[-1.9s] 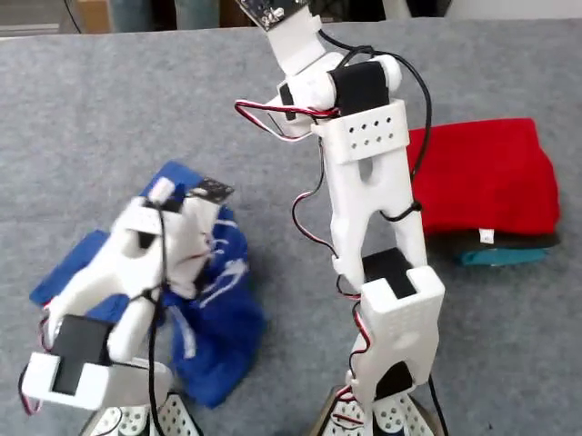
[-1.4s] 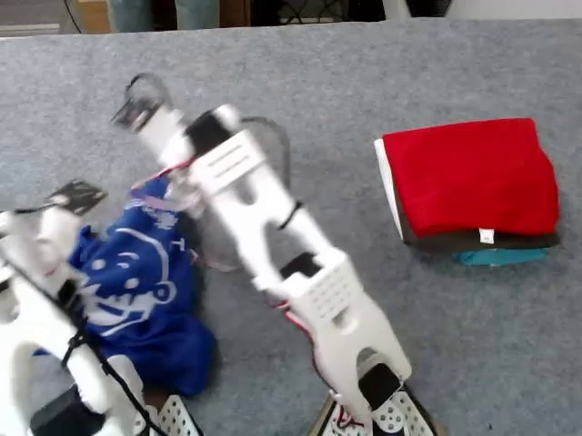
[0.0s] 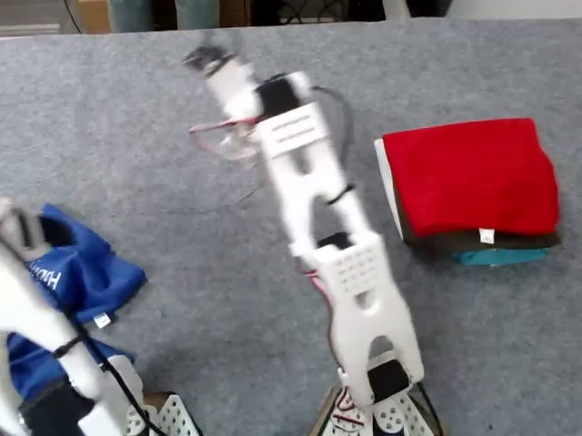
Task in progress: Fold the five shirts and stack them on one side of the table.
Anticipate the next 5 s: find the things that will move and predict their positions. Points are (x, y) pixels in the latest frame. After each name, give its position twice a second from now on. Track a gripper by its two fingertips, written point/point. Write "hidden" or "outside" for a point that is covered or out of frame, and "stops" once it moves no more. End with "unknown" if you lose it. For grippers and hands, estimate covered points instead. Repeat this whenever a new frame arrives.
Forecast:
blue printed T-shirt: (55, 304) (50, 304) (46, 304) (48, 286) (106, 226) (194, 142) (165, 171) (136, 199) (118, 216) stops
left gripper: (73, 238)/(38, 263) (92, 253)/(68, 268) (111, 269)/(99, 272) (105, 220)/(96, 222) (150, 100)/(140, 103) (217, 35)/(204, 40) (136, 125)/(126, 128) (56, 216)/(47, 217) (7, 271)/(0, 271) stops
right gripper: (256, 158)/(246, 163) (284, 153)/(274, 159) (313, 148)/(303, 154) (320, 148)/(311, 154) (331, 154)/(321, 158) (359, 160)/(349, 165) (302, 204)/(292, 214) (246, 248)/(234, 262) (213, 270)/(201, 290) (216, 259)/(203, 286) (220, 247)/(210, 282)

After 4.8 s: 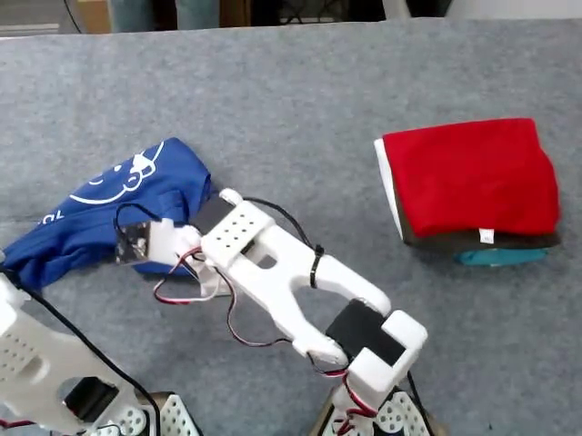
right gripper: (218, 253)/(204, 283) (220, 245)/(210, 279) (218, 242)/(209, 275) (217, 241)/(208, 273) (216, 248)/(209, 270) (215, 259)/(212, 268) (214, 259)/(210, 267) (215, 259)/(211, 267) (214, 253)/(211, 262) (213, 248)/(210, 257) (219, 237)/(216, 247)

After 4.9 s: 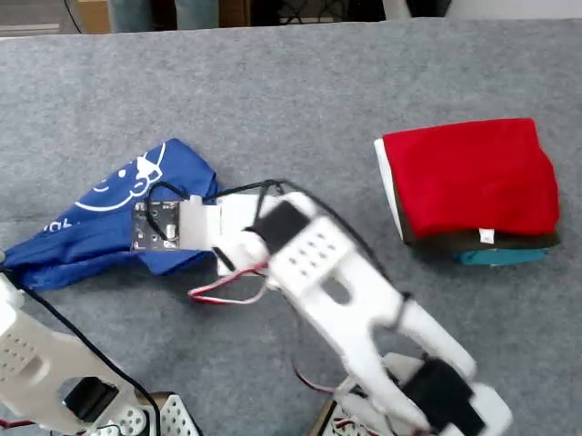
blue printed T-shirt: (122, 218) (143, 211) (236, 173) (256, 155) (198, 162) (178, 181) (182, 212) (181, 224) (177, 231) (175, 235) (175, 230)
left gripper: (7, 271)/(0, 271) (9, 197)/(2, 200) outside outside (29, 93)/(22, 98) (37, 123)/(29, 128) (50, 197)/(43, 201) (48, 240)/(41, 249) (31, 247)/(23, 264) (22, 247)/(13, 270) (42, 223)/(33, 238)
right gripper: (213, 243)/(210, 253) (233, 203)/(230, 213) (438, 102)/(429, 110) (481, 43)/(469, 49) (331, 37)/(321, 43) (263, 66)/(255, 73) (262, 156)/(255, 162) (268, 211)/(259, 218) (284, 215)/(271, 226) (296, 214)/(280, 228) (293, 193)/(280, 204)

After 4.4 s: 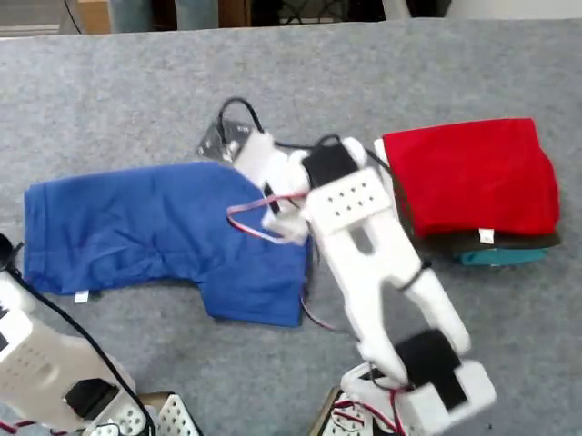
blue printed T-shirt: (175, 236) (175, 231) (175, 226) (175, 223) (175, 223) (175, 223) (173, 221) (167, 213) (164, 207) stops
left gripper: (18, 252)/(9, 276) (38, 228)/(29, 245) (57, 203)/(48, 213) (65, 190)/(56, 196) (58, 193)/(50, 198) stops
right gripper: (296, 218)/(280, 233) (294, 197)/(280, 209) (291, 176)/(279, 185) (288, 158)/(276, 167) (284, 197)/(268, 213) (274, 277)/(262, 293) (262, 271)/(256, 279) (257, 221)/(251, 229) (256, 178)/(246, 190) (253, 173)/(239, 190) (251, 195)/(237, 210)

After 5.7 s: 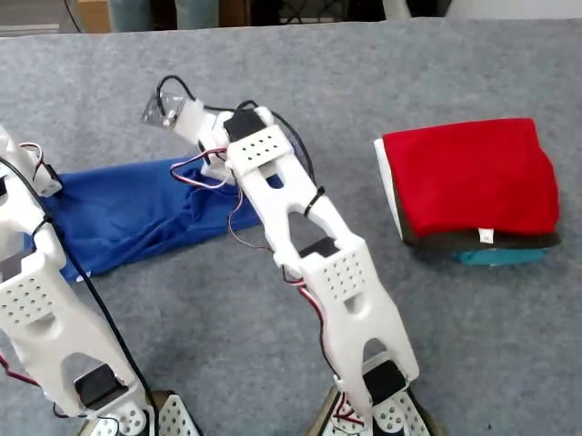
blue printed T-shirt: (162, 204) (162, 204) (162, 204) (162, 203) (161, 202) (159, 203) (154, 205) (134, 211) (123, 213) (154, 199) (175, 190)
left gripper: (58, 193)/(50, 198) (58, 193)/(50, 198) (58, 193)/(50, 198) (58, 193)/(50, 198) (56, 186)/(44, 195) (54, 196)/(32, 209) (50, 225)/(29, 235) (40, 223)/(32, 231) outside outside (204, 154)/(196, 156)
right gripper: (224, 167)/(216, 175) (243, 185)/(230, 196) (249, 189)/(236, 199) (240, 165)/(231, 173) (253, 147)/(243, 154) (272, 164)/(261, 172) (268, 192)/(258, 200) (286, 181)/(276, 189) (336, 167)/(326, 176) (398, 166)/(388, 175) (434, 166)/(424, 175)

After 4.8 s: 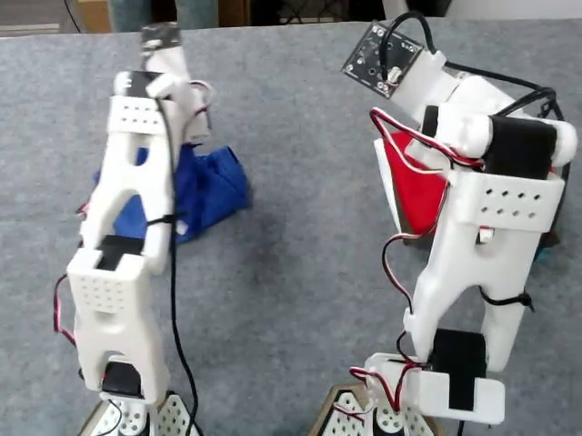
blue printed T-shirt: (173, 191) (177, 188) (177, 188) (177, 188) (177, 188) (184, 186) (193, 183) stops
left gripper: (195, 154)/(186, 156) (218, 153)/(209, 154) (193, 127)/(169, 138) (42, 220)/(29, 231) (40, 223)/(29, 231) (39, 223)/(29, 231) (40, 223)/(30, 231) (63, 216)/(53, 223) (119, 199)/(110, 205) (137, 188)/(121, 197) (145, 178)/(119, 192)
right gripper: (435, 165)/(425, 174) (433, 166)/(423, 175) (376, 165)/(366, 174) (190, 166)/(176, 185) (192, 172)/(182, 185) (222, 178)/(214, 186) (260, 153)/(249, 162) (267, 157)/(254, 168) (272, 187)/(261, 196) (266, 190)/(250, 198) (258, 186)/(235, 193)

